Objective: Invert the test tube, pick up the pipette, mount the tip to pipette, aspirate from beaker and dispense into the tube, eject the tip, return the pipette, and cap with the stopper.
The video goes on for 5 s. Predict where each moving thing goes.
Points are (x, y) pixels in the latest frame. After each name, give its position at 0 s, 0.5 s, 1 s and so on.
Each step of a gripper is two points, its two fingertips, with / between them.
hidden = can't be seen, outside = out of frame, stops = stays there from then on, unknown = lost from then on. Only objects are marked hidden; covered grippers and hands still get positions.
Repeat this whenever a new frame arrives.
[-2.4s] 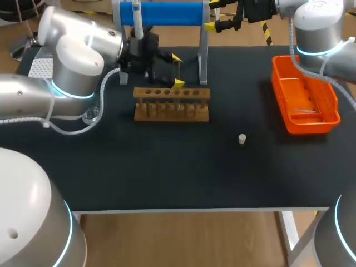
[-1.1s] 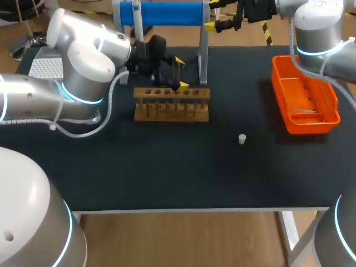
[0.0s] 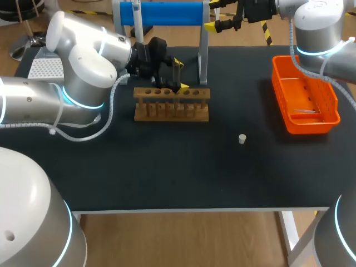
robot's right gripper: (203, 26)/(207, 8) (203, 26)/(207, 8) (203, 26)/(207, 8) (224, 33)/(229, 14) (252, 62)/(258, 43) (255, 67)/(262, 47) (259, 86)/(266, 65) (262, 115)/(268, 93) (254, 134)/(262, 113) (249, 136)/(258, 115) (249, 136)/(258, 116)

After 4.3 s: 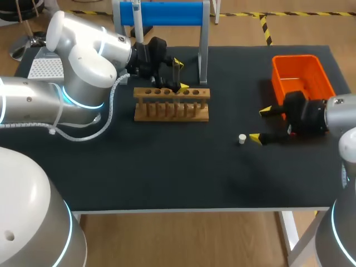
robot's right gripper: (249, 136)/(258, 116) (249, 136)/(258, 115) (251, 139)/(261, 119) (245, 144)/(256, 126) (241, 145)/(252, 129) (241, 141)/(246, 133) (237, 143)/(245, 131) (237, 144)/(244, 132) (235, 145)/(243, 133) stops

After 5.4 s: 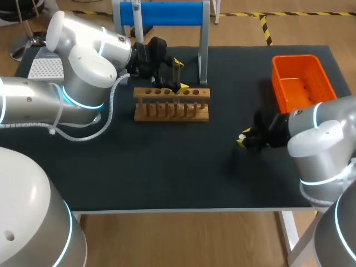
small white stopper: (242, 139) (241, 134) (241, 130) (241, 124) (247, 110) (249, 103) (236, 83) (222, 67) (211, 60) (210, 60) (201, 59)
robot's right gripper: (237, 143)/(241, 136) (237, 142)/(241, 136) (238, 141)/(240, 137) (238, 124)/(240, 120) (245, 107)/(247, 104) (248, 106)/(249, 102) (235, 86)/(237, 82) (211, 63)/(212, 60) (209, 62)/(210, 59) (208, 62)/(209, 59) (199, 61)/(200, 58)

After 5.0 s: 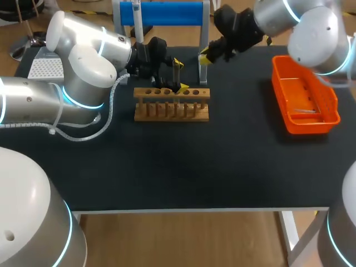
small white stopper: (201, 59) (190, 56) (184, 56) (180, 57) (177, 59) (177, 57) (176, 56) (175, 57) (175, 60) stops
robot's right gripper: (199, 61)/(200, 58) (188, 57)/(189, 54) (181, 57)/(182, 53) (177, 58)/(178, 54) (176, 61)/(177, 58) (175, 59)/(176, 56) (174, 58)/(175, 54) (172, 59)/(173, 56) (173, 63)/(174, 59) (174, 65)/(175, 61) (178, 69)/(182, 52)

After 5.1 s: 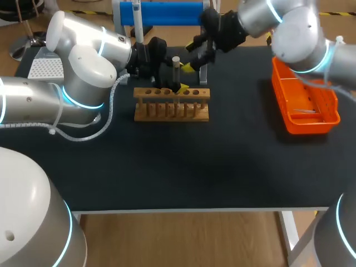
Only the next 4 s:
robot's right gripper: (181, 70)/(184, 52) (187, 63)/(186, 52) (180, 55)/(180, 55) (173, 55)/(173, 55) (171, 57)/(171, 56) (172, 58)/(172, 58) (173, 56)/(173, 56) (178, 49)/(177, 40) (201, 65)/(200, 43)

